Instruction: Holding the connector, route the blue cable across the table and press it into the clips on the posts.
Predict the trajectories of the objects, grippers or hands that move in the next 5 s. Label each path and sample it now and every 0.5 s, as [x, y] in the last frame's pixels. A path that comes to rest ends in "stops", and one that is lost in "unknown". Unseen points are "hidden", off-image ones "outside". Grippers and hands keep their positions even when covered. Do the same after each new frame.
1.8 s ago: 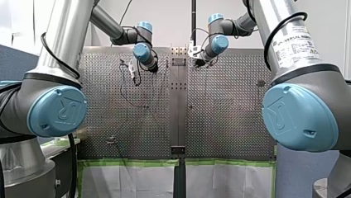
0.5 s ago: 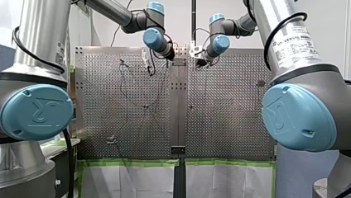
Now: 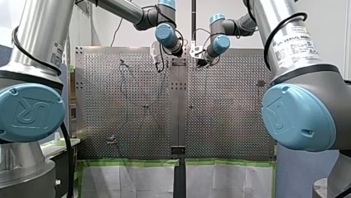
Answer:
robot's left gripper: [179, 50] [182, 58] [183, 60] [180, 60] [179, 61] [177, 64] [177, 68] [178, 80] [178, 97] [178, 104] [185, 107]
robot's right gripper: [198, 63] [198, 64] [198, 64] [198, 64] [198, 64] [198, 63] [198, 63] [198, 76] [201, 87] [202, 100] [207, 105]

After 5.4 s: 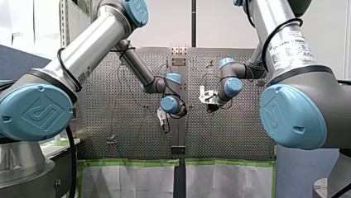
robot's left gripper: [185, 110] [182, 108] [182, 106] [182, 105] [181, 108] [185, 102] [195, 105] [204, 103] [206, 109] [207, 109] [206, 106]
robot's right gripper: [209, 109] [211, 108] [215, 103] [217, 103] [218, 104] [218, 105] [221, 105] stops

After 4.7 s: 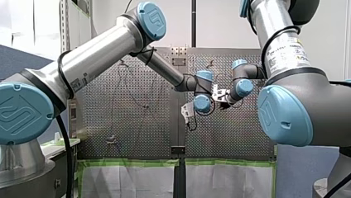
robot's left gripper: [206, 106] [205, 107] [205, 110] [204, 109] [207, 105] [208, 89] [210, 79] [209, 70] [205, 64] [201, 64] [201, 68]
robot's right gripper: [222, 105] [222, 105] [222, 105] [221, 105] [221, 102] [224, 84] [226, 67] [225, 63] stops

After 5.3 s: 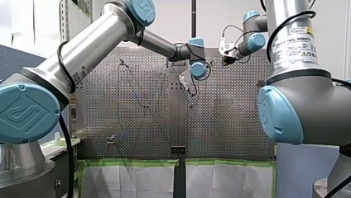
robot's left gripper: [202, 70] [201, 71] [202, 66] [201, 60] [197, 48] [189, 38] [187, 65] [183, 92] [178, 107] [167, 112] [153, 117]

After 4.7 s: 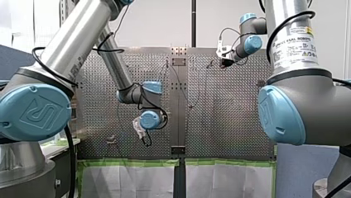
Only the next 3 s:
robot's left gripper: [163, 114] [150, 119] [146, 125] stops

